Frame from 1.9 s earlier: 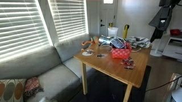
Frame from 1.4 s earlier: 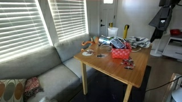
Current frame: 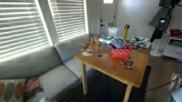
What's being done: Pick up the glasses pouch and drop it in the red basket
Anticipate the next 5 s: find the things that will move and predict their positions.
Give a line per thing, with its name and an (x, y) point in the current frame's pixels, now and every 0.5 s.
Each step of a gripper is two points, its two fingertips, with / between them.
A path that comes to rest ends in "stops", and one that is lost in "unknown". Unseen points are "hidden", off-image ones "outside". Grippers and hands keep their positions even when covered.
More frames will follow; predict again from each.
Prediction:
gripper: (163, 25)/(161, 27) (152, 26)/(146, 26) (144, 32)/(135, 31) (141, 34)/(130, 33) (133, 37)/(127, 36) (124, 40)/(123, 40) (122, 39)/(121, 39) (122, 40)/(118, 40) (122, 41)/(116, 40) (122, 42)/(117, 41) (122, 42)/(117, 42)

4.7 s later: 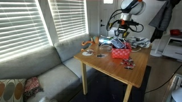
black glasses pouch: hidden hidden hidden hidden hidden (115, 38) (119, 33) (119, 29) (117, 26) stops
gripper: (121, 42)/(117, 41) (121, 43)/(118, 42) (120, 43)/(119, 43) (120, 42)/(119, 42) (119, 42)/(119, 42) (121, 39)/(121, 39) (126, 33)/(126, 33) (127, 27)/(126, 27) (125, 25)/(124, 25) (124, 25)/(124, 25) (123, 26)/(123, 26)

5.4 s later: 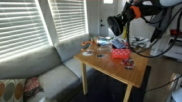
black glasses pouch: (115, 26) (118, 24) (121, 20) (121, 24) (121, 28) (123, 34) (128, 38) (129, 45) stops
gripper: (123, 25)/(123, 25) (126, 24)/(126, 24) (130, 21)/(129, 21) (132, 20)/(132, 20) (131, 25)/(130, 25) (131, 28)/(128, 29) (131, 29)/(122, 32) (130, 30)/(123, 33) (136, 31)/(124, 35) (140, 29)/(130, 34) (139, 29)/(129, 34)

